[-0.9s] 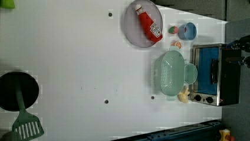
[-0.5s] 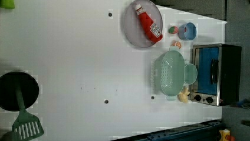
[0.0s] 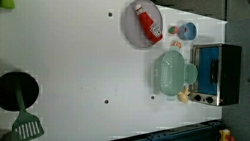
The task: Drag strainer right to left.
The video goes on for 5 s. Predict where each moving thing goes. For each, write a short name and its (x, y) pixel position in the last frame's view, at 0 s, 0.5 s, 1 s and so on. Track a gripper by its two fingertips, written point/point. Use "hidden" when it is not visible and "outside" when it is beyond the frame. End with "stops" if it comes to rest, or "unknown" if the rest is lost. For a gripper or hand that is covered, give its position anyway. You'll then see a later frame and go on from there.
green strainer: (168, 73) (168, 73) (168, 73) (168, 74) (163, 74) (153, 74) (144, 75) (133, 75) (123, 74) (113, 75) (104, 75)
robot gripper: outside (167, 76)/(171, 92) (165, 75)/(169, 90) (162, 73)/(164, 88) (154, 71)/(154, 86) (143, 72)/(143, 87) (135, 73)/(135, 88) (124, 71)/(123, 87) (111, 71)/(111, 88) (100, 71)/(101, 90) (89, 72)/(90, 92)

